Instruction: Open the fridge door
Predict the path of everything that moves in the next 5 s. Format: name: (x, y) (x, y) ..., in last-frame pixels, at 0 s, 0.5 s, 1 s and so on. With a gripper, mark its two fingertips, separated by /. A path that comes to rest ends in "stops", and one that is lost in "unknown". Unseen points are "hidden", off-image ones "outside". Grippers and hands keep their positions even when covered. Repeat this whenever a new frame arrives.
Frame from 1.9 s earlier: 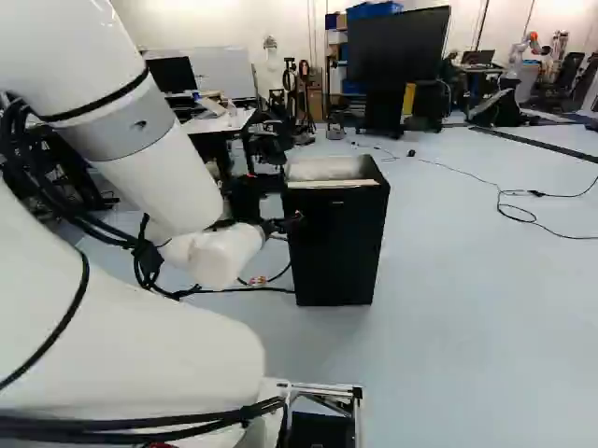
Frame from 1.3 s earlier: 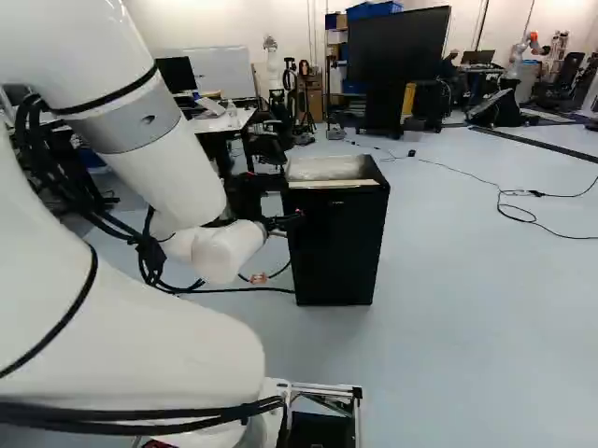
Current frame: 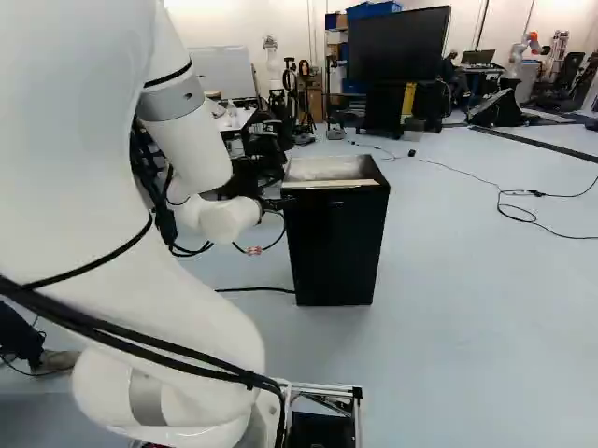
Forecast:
robot's right gripper: (253, 198)/(290, 199) (249, 195)/(285, 197) (246, 193)/(281, 198) (244, 194)/(277, 202) (247, 200)/(277, 210) (253, 205)/(279, 217) (263, 211)/(286, 226) (271, 207)/(292, 224) (276, 201)/(296, 220) stops

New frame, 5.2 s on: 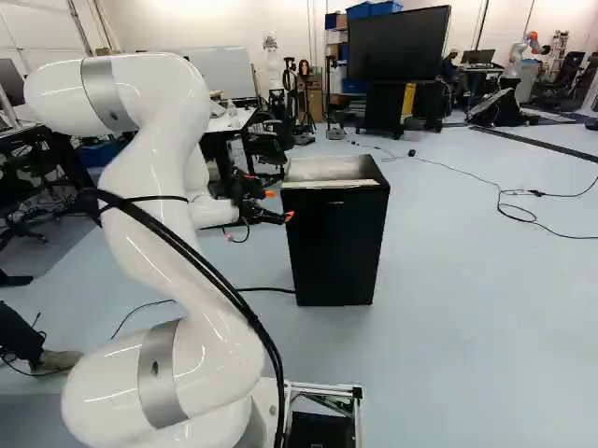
black mini fridge door: (335, 246) (335, 246) (335, 246) (335, 246) (335, 246) (335, 246) (335, 248) (336, 253) (337, 256) (338, 260) (343, 266)
robot's right gripper: (275, 196)/(294, 215) (275, 197)/(295, 213) (275, 197)/(295, 212) (277, 196)/(297, 211) (281, 196)/(300, 211) (283, 196)/(302, 211) (284, 199)/(304, 214) (283, 205)/(304, 221) (283, 211)/(306, 226) (294, 214)/(317, 231) (310, 223)/(331, 244)

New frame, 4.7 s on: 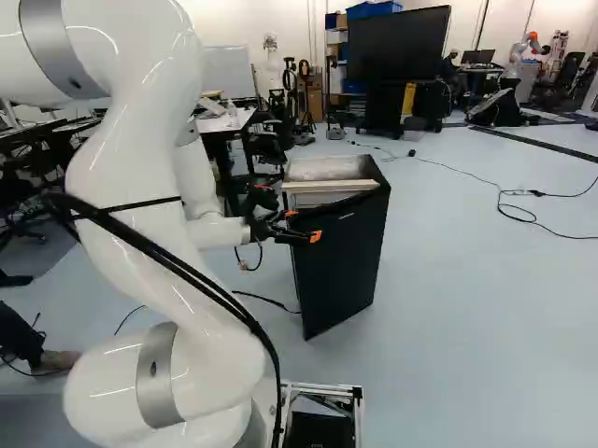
black mini fridge door: (339, 262) (345, 269) (356, 276) (367, 281) (378, 284) (390, 285) (403, 284) (408, 284) stops
robot's right gripper: (300, 217)/(322, 235) (317, 228)/(337, 250) (338, 241)/(353, 271) (361, 255)/(369, 292) (385, 259)/(384, 299) (403, 251)/(398, 290) (423, 246)/(414, 284) (426, 246)/(417, 284) (404, 237)/(409, 274) (374, 231)/(392, 261) (342, 228)/(369, 250)

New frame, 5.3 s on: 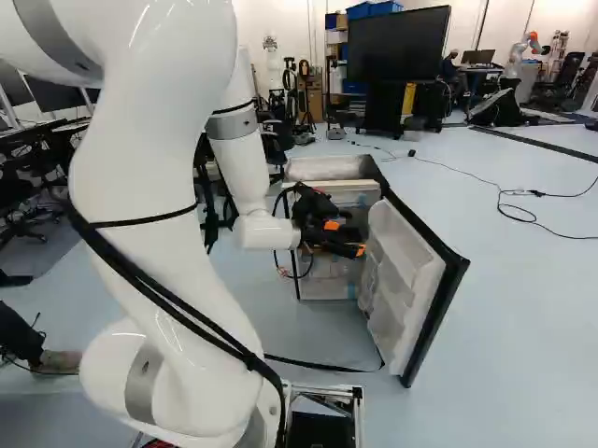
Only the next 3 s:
robot's right gripper: (339, 228)/(366, 249) (335, 225)/(363, 245) (325, 220)/(356, 238) (309, 213)/(343, 227) (288, 210)/(325, 219) (271, 211)/(310, 215) (261, 213)/(301, 215)

